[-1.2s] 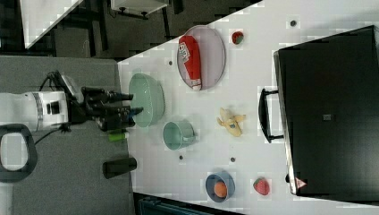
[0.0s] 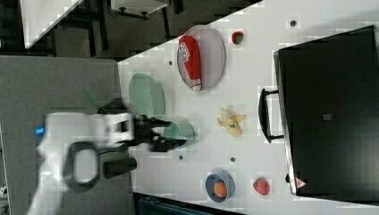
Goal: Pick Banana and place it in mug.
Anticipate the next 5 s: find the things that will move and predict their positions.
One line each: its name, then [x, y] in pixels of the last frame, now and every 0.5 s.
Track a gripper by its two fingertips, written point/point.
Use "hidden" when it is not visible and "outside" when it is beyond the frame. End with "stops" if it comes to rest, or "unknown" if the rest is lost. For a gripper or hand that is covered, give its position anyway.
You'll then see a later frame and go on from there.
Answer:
peeled toy banana: [231, 122] [231, 122] [231, 122] [230, 123] [225, 124] [211, 125] [197, 127] [170, 126] [145, 129] [144, 138] [157, 141]
robot gripper: [171, 124]/[186, 142] [194, 122]/[210, 136] [216, 121]/[232, 131] [226, 124]/[236, 129] [227, 126]/[234, 128] [213, 128]/[219, 130] [198, 129]/[205, 132] [172, 128]/[179, 131] [148, 130]/[154, 133] [146, 140]/[151, 142] [155, 140]/[162, 144]

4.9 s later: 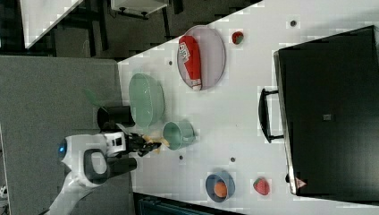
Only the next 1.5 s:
peeled toy banana: [155, 142] [166, 139] [176, 137] [176, 137]
robot gripper: [155, 142]/[161, 144] [156, 134]/[165, 143] [154, 126]/[166, 141] [113, 115]/[125, 135]

